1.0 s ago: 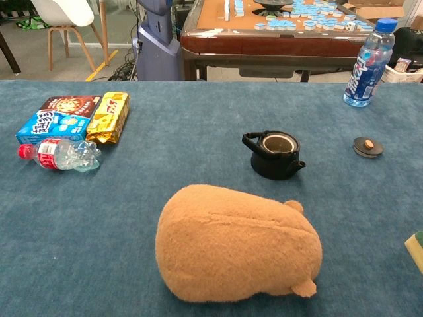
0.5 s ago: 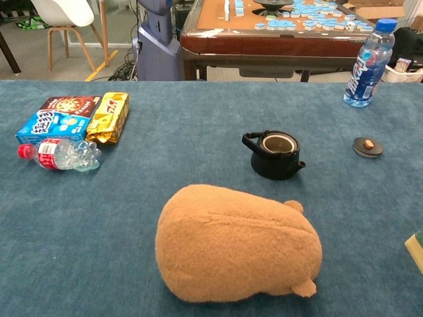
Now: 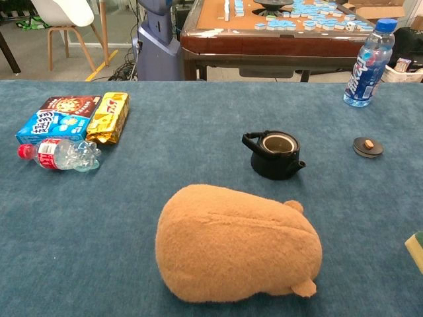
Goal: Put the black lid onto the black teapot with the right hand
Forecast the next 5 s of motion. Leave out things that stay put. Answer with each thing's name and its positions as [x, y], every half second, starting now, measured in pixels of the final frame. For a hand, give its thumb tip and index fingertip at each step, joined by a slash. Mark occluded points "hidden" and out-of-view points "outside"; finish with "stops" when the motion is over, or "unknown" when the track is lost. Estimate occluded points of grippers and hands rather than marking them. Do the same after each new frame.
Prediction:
right robot hand: outside outside outside [413, 134]/[399, 107] [392, 139]/[379, 113] [383, 147]/[369, 121] [375, 154]/[362, 128] [372, 157]/[359, 132] [370, 159]/[357, 136] [368, 159]/[356, 137] [369, 160]/[359, 139]

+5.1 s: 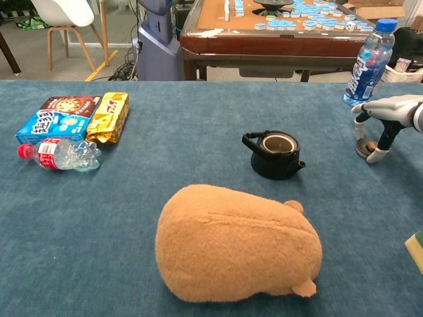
black teapot lid: [369, 149] [365, 146] [358, 139] [344, 125] [322, 115] [304, 119] [289, 122] [286, 127] [280, 141] stops
right robot hand: [369, 160]/[360, 139] [365, 157]/[356, 136] [359, 150]/[349, 129] [346, 137]/[334, 115] [324, 128]/[312, 105] [307, 132]/[295, 108] [293, 136]/[280, 112] [291, 141]/[277, 117] [293, 141]/[272, 111] [295, 131]/[275, 100] [367, 121]/[346, 81]

